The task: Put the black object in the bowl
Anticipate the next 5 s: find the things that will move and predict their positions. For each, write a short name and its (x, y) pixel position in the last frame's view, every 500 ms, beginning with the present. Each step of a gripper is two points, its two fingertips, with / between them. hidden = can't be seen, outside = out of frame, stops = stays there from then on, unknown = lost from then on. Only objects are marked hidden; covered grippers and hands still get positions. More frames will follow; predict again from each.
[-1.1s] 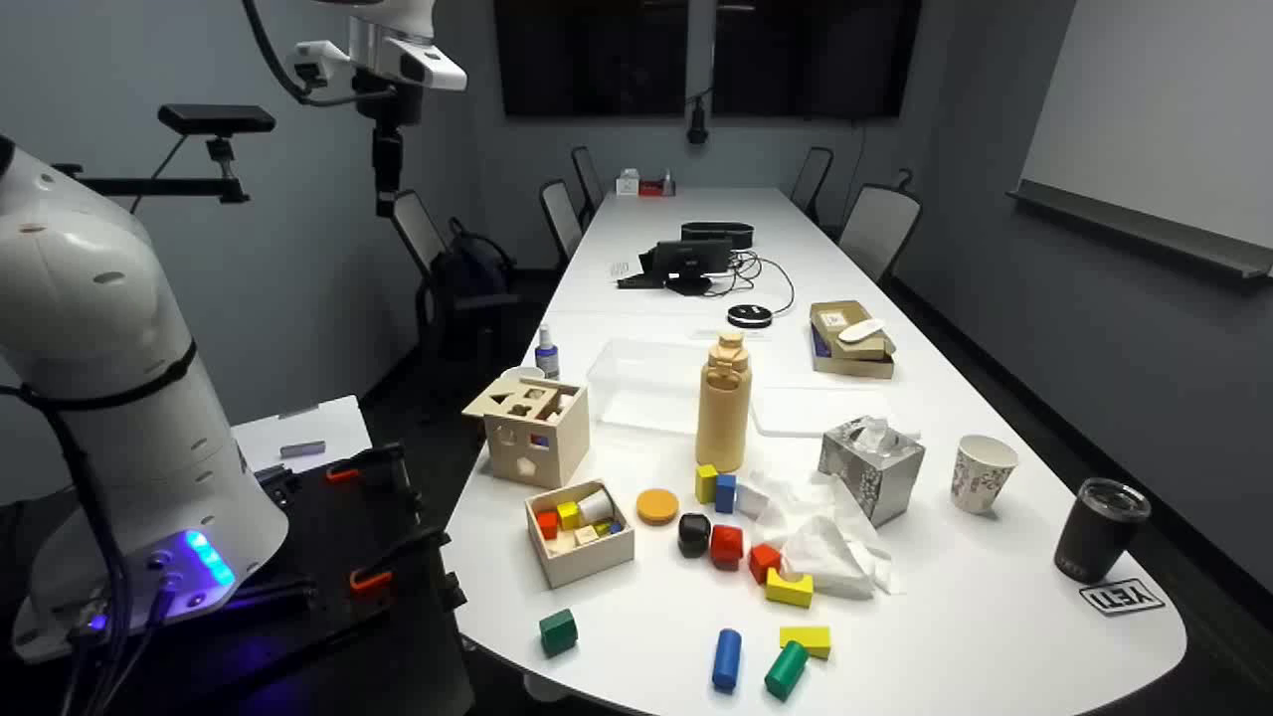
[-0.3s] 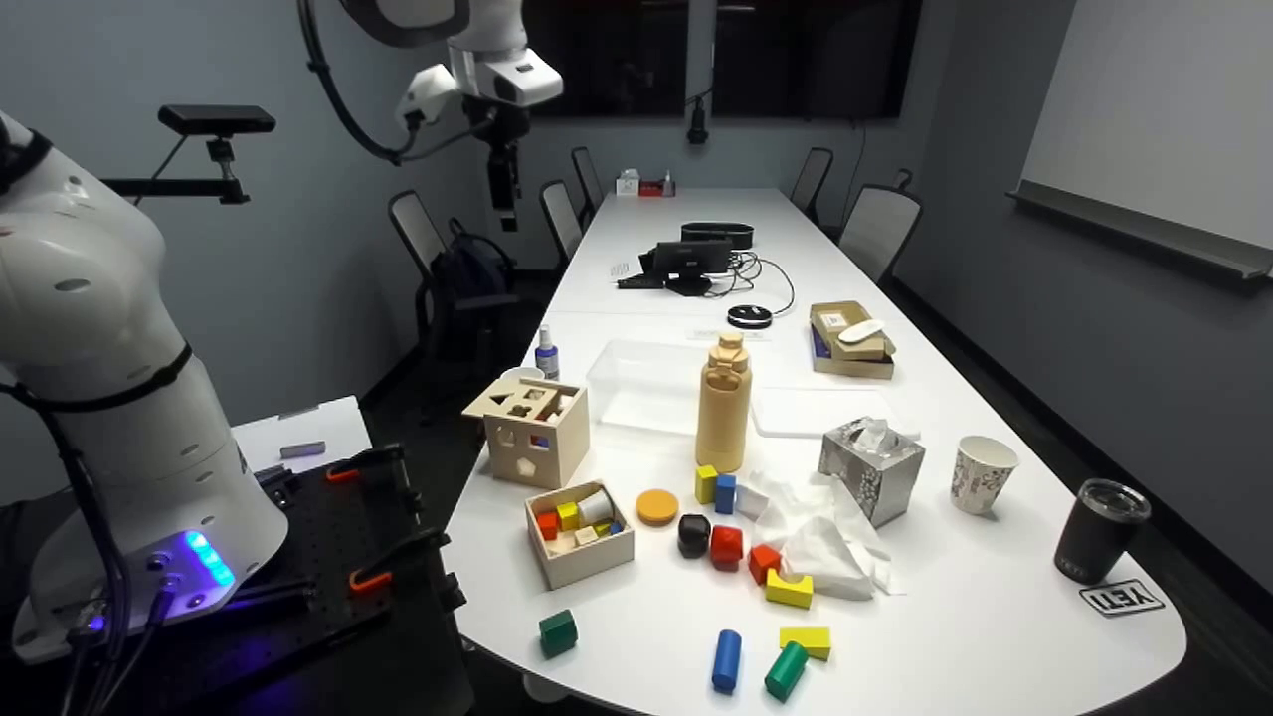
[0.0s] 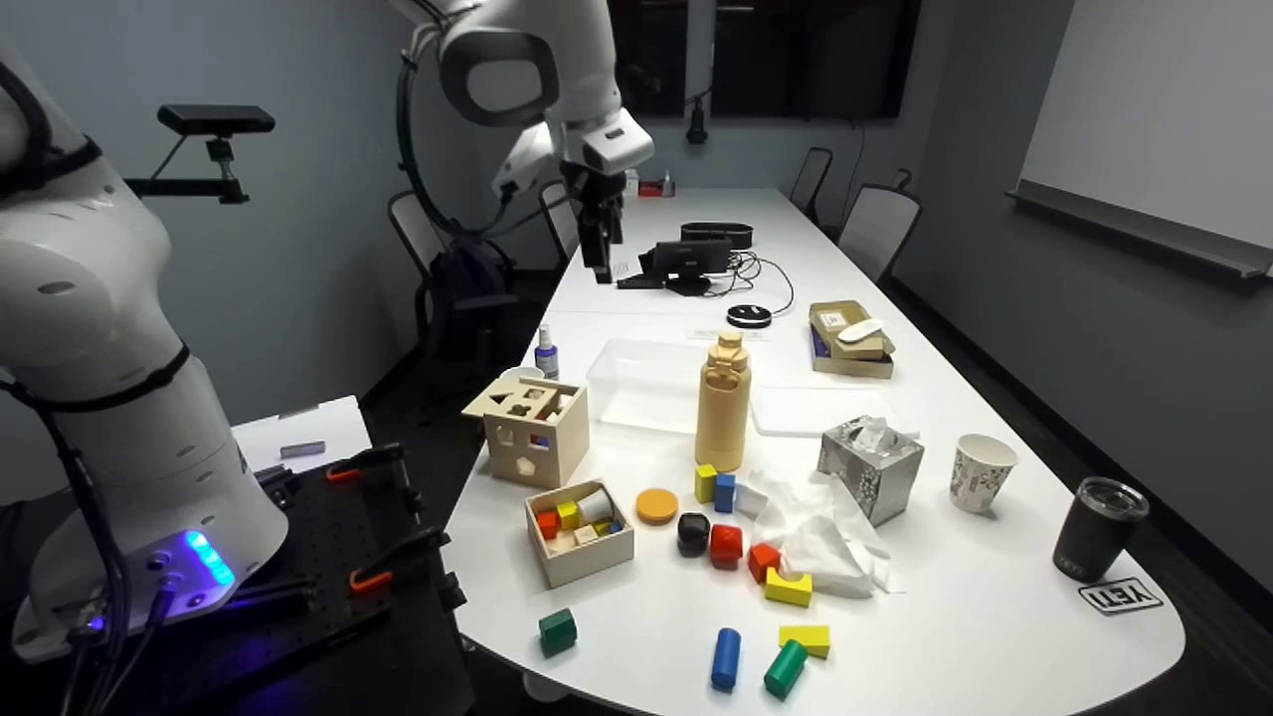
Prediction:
black block: (694, 535) (694, 535) (694, 535) (694, 535) (692, 535) (688, 534) (695, 513) (678, 452) (641, 380) (622, 337) (640, 361)
gripper: (608, 281)/(617, 244) (675, 384)/(696, 346) (674, 457)/(700, 422) (684, 509)/(709, 475) (694, 543)/(719, 509) (682, 558)/(707, 529) (699, 544)/(712, 529) (685, 475)/(694, 463) (630, 367)/(635, 356) (626, 347)/(625, 335) (646, 377)/(642, 364)

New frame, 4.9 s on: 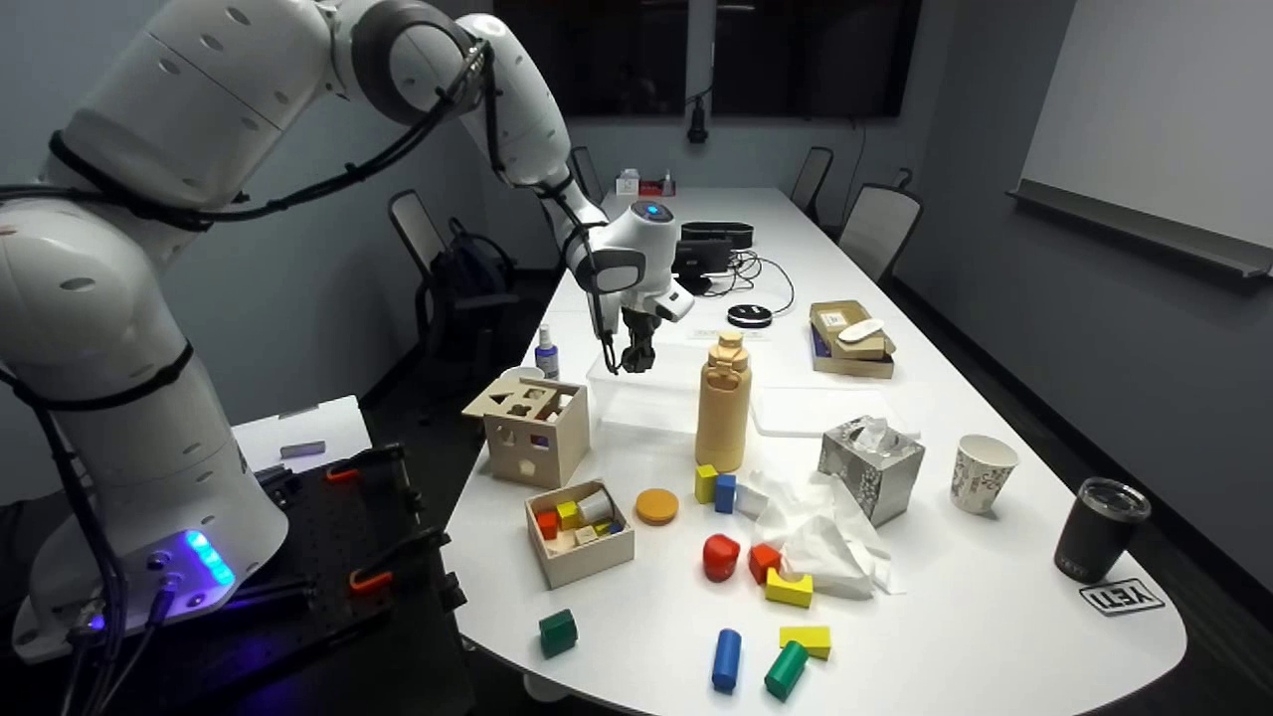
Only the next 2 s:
black block: (636, 360) (651, 362) (650, 400) stops
gripper: (641, 372)/(638, 359) (655, 374)/(651, 361) (660, 376)/(651, 348) (643, 338)/(631, 310) (622, 294)/(608, 271)

